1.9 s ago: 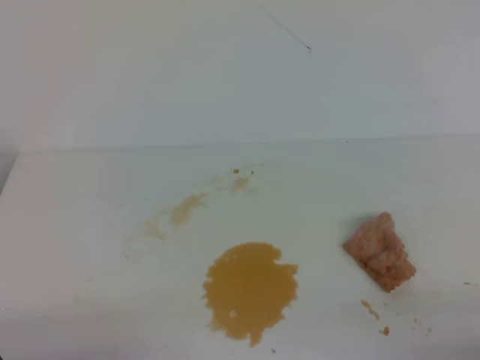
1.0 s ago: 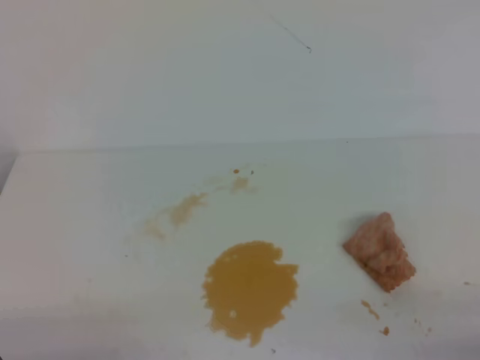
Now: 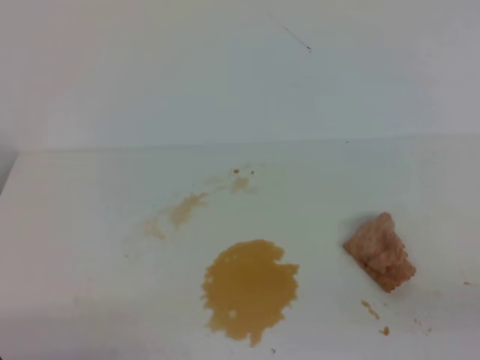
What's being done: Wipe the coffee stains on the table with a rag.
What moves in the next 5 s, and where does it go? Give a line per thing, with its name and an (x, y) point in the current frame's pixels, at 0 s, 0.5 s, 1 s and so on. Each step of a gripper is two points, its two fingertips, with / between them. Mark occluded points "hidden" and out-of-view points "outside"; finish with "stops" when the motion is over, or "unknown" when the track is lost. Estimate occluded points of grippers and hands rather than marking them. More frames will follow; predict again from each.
pink rag: (380, 251) (380, 251) (380, 251) (380, 251) (380, 251) (380, 251) (380, 252) (380, 257) (360, 240) (226, 300) (223, 335)
robot's right gripper: outside outside outside outside (474, 225)/(475, 225) (390, 233)/(403, 223) (361, 248)/(386, 226) (368, 269)/(390, 248) (354, 243)/(358, 240) (243, 287)/(246, 283) (229, 336)/(231, 331)

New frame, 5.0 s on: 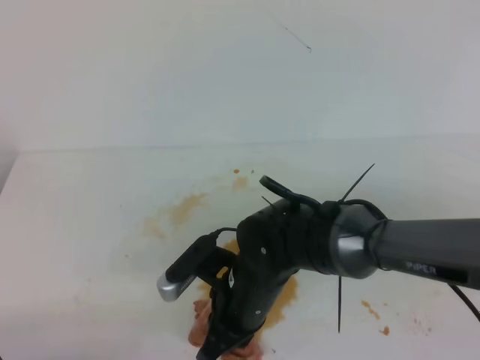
pink rag: (223, 335) (210, 302) (196, 268) (197, 275) (224, 274) (267, 260) (310, 246) (300, 267) (254, 309) (299, 259) (348, 232)
robot's right gripper: (229, 336)/(231, 331) (264, 298)/(267, 294) (223, 265)/(226, 261) (191, 279)/(194, 275) (240, 251)/(244, 248) (274, 227)/(277, 224) (320, 232)/(323, 229) (296, 270)/(298, 267) (255, 314)/(258, 311) (251, 251)/(254, 248) (372, 232)/(376, 230)

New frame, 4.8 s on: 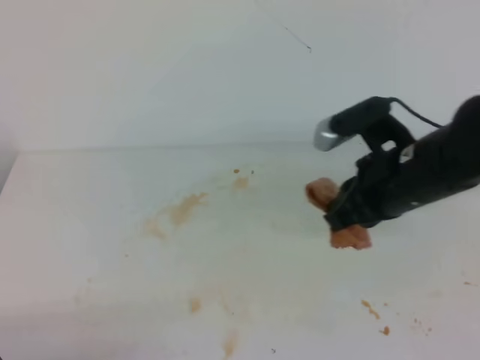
pink rag: (340, 214) (361, 259) (374, 286) stops
robot's right gripper: (327, 216)/(330, 214) (389, 251)/(401, 243) (384, 232)/(415, 215) (459, 167)/(461, 165) outside outside outside outside stops

